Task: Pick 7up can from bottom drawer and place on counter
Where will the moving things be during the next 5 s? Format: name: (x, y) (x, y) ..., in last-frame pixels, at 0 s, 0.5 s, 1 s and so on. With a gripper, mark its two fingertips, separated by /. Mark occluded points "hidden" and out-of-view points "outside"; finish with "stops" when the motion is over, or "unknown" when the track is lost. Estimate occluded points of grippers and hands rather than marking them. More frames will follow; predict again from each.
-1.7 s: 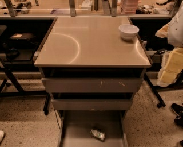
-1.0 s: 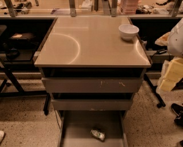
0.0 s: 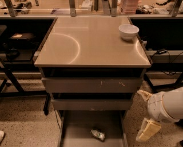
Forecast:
yellow two-finger gripper: (138, 92)/(138, 140) (135, 95)/(134, 142) (131, 102)/(129, 143) (128, 107)/(125, 144) (126, 110)/(123, 144) (124, 112)/(121, 144) (121, 114)/(119, 145) (118, 117)/(116, 146) (116, 118)/(114, 146) (114, 120)/(113, 146) (111, 121)/(110, 146)

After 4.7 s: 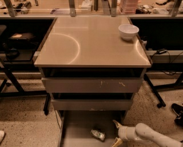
green and silver 7up can: (98, 134) (98, 134) (98, 134) (98, 134) (98, 134) (98, 134) (98, 135) (97, 135) (98, 135) (101, 133) (107, 129)
yellow two-finger gripper: (113, 120)/(112, 146) (109, 121)/(108, 146) (106, 122)/(105, 146) (102, 123)/(101, 146) (101, 123)/(100, 146) (101, 125)/(99, 146) (100, 127)/(98, 143) (99, 129)/(97, 141) (98, 130)/(97, 140) (102, 128)/(101, 139) (108, 124)/(108, 136)

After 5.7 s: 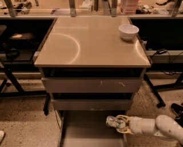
green and silver 7up can: (116, 123) (117, 122) (116, 117) (114, 108) (113, 96) (113, 81) (114, 76) (108, 70) (97, 54) (92, 42) (92, 33)
yellow two-finger gripper: (117, 117)/(117, 130) (117, 115)/(118, 128) (116, 110)/(117, 124) (114, 101)/(116, 116) (112, 89)/(116, 104) (112, 73)/(116, 90) (112, 68)/(116, 85) (107, 62)/(111, 79) (98, 45)/(100, 62) (93, 34)/(95, 50) (93, 27)/(95, 40)

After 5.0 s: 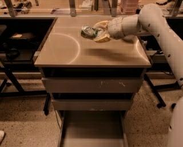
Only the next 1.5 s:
green and silver 7up can: (92, 33) (98, 33) (101, 40) (99, 41)
yellow two-finger gripper: (93, 27)/(95, 40) (101, 27)/(99, 40) (104, 34)/(102, 46) (102, 36)/(100, 47)

